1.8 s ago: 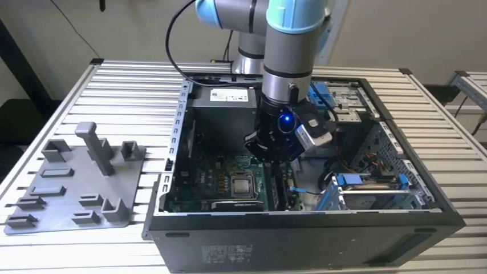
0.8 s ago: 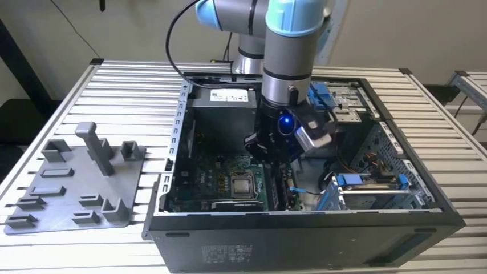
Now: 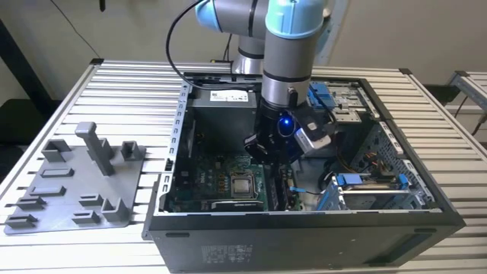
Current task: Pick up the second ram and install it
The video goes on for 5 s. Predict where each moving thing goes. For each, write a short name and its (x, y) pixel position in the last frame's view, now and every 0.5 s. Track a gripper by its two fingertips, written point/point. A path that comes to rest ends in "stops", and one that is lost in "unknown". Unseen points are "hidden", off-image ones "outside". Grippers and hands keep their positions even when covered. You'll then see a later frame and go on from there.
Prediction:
gripper: (275, 174)/(274, 174) (278, 174)/(270, 175) (280, 170)/(271, 170) (281, 163)/(273, 164) (281, 160)/(273, 160) (280, 155)/(271, 155) (279, 153)/(271, 153) stops

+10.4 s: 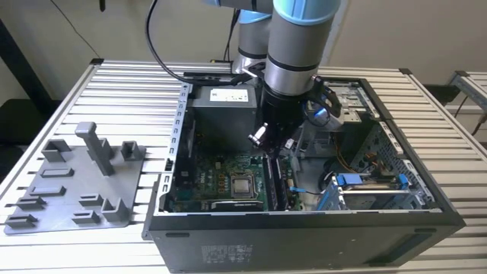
gripper: (273, 154)/(273, 154) (273, 154)/(273, 155) (273, 154)/(273, 155) (273, 155)/(273, 155) (273, 155)/(273, 155) (273, 156)/(273, 156) (273, 158)/(273, 159) (274, 163)/(274, 163) stops

